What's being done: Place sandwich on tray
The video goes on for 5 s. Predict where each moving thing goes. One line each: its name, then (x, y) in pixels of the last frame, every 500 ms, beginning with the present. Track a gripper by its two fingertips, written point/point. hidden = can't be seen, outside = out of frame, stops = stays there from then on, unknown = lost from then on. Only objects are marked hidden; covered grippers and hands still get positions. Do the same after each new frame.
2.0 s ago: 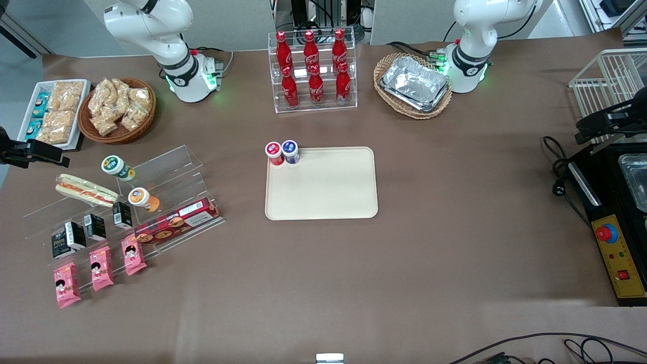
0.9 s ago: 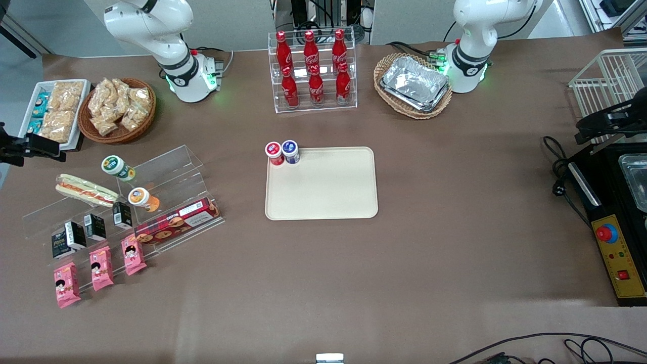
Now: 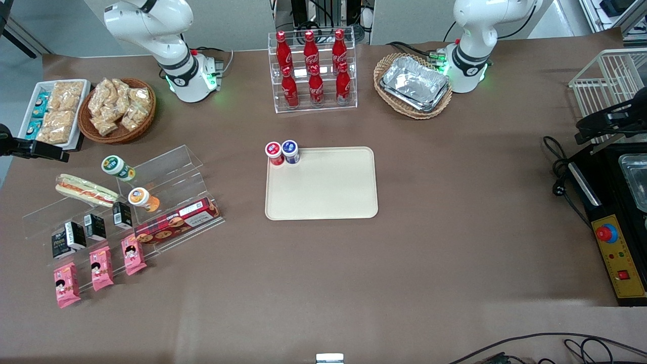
gripper: (34, 155)/(68, 158) (45, 148)/(71, 167) (43, 147)/(66, 167) (33, 145)/(55, 166) (37, 142)/(51, 170) (41, 148)/(51, 179) (47, 163)/(55, 193) (62, 162)/(65, 193) (59, 165)/(60, 195) (69, 174)/(66, 203) (73, 174)/(69, 204)

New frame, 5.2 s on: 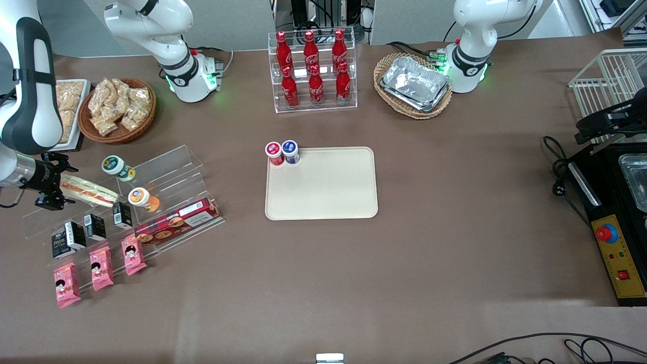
wrapped sandwich: (87, 190) (87, 190) (85, 192) (71, 193) (77, 193) (132, 184) (207, 171) (258, 165) (288, 178) (303, 192) (307, 199)
gripper: (75, 173)/(72, 202) (79, 175)/(76, 202) (80, 183)/(79, 196) (58, 193)/(58, 202) (54, 187)/(55, 196) (120, 185)/(123, 194) (195, 168)/(199, 177) (250, 159)/(254, 167) (283, 170)/(286, 178) (299, 188)/(301, 196) (303, 193)/(305, 201)

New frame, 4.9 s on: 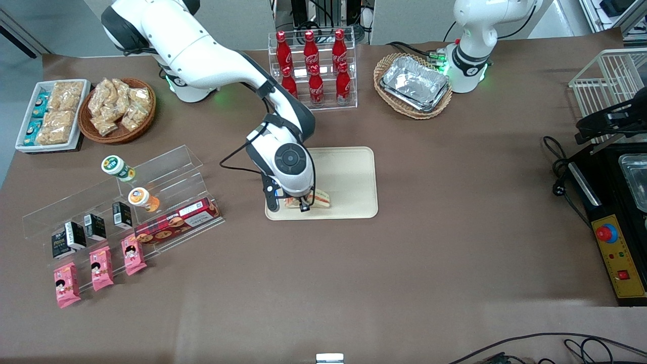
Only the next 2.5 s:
gripper: (302, 193)/(304, 201) (305, 192)/(307, 203) (300, 191)/(305, 215) (275, 207)/(289, 230) (216, 215)/(236, 237) (125, 216)/(153, 233)

